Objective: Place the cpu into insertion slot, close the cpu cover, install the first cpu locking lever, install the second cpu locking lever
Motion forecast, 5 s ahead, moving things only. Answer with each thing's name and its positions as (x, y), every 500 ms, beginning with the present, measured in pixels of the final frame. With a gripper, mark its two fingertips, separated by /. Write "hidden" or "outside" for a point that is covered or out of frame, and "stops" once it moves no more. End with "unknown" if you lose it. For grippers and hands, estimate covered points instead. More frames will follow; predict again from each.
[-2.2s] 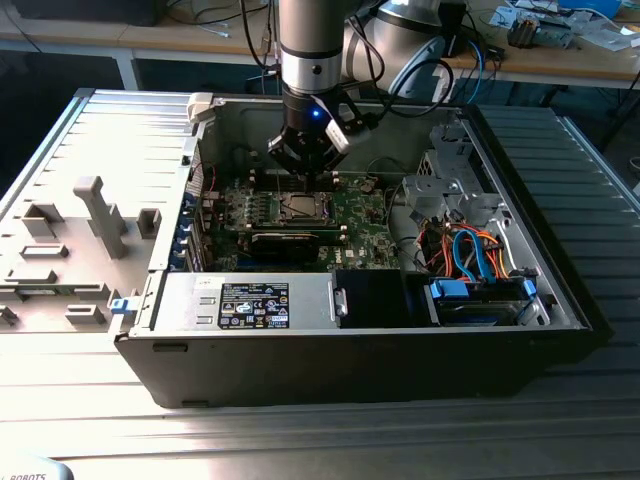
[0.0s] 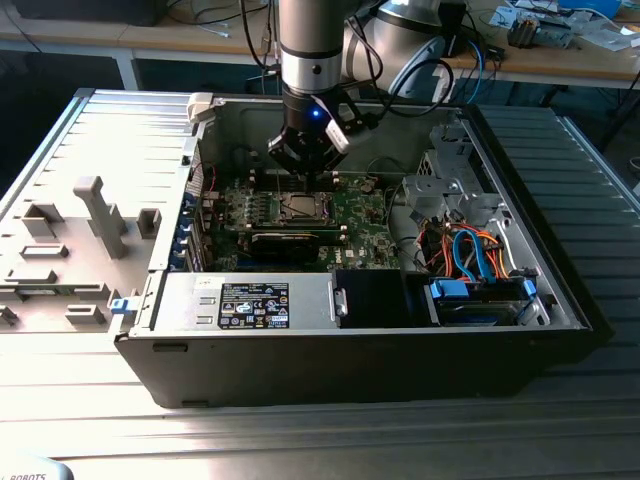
gripper: (311, 192)/(310, 192) (310, 191)/(310, 191) (310, 191)/(310, 191) (311, 190)/(310, 190) (311, 188)/(310, 188) (311, 186)/(310, 186) (307, 183)/(307, 183) (298, 181)/(297, 181) (285, 179)/(285, 179) (275, 177)/(275, 177) (275, 173)/(274, 173)

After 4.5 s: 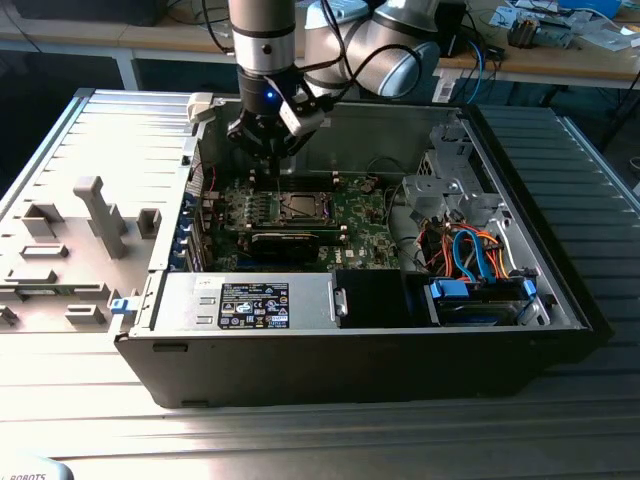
metal CPU locking lever: (278, 181) (283, 181) (289, 181) (294, 181) stops
gripper: (275, 177)/(275, 177) (275, 173)/(274, 173) (270, 169)/(270, 169) (280, 167)/(280, 167) (283, 167)/(283, 167) (283, 168)/(283, 168) (279, 169)/(278, 169) (281, 172)/(280, 172) (284, 177)/(284, 177) stops

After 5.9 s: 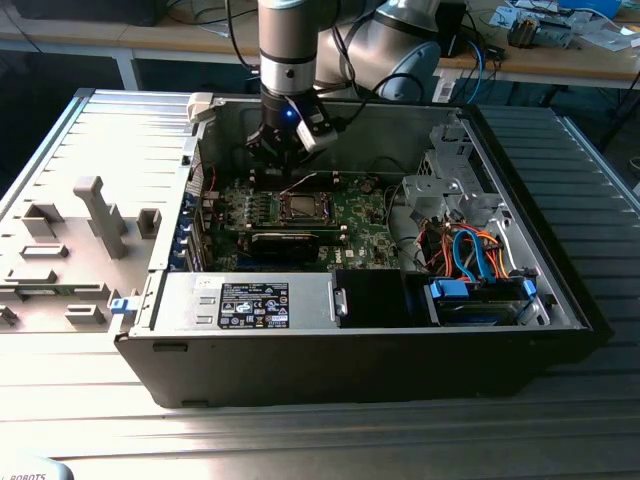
gripper: (286, 185)/(286, 185) (291, 187)/(290, 187) (295, 189)/(295, 189) (303, 190)/(302, 190) (307, 191)/(307, 191) (307, 177)/(306, 177) (300, 175)/(299, 175) (292, 175)/(291, 175) (284, 173)/(283, 173) stops

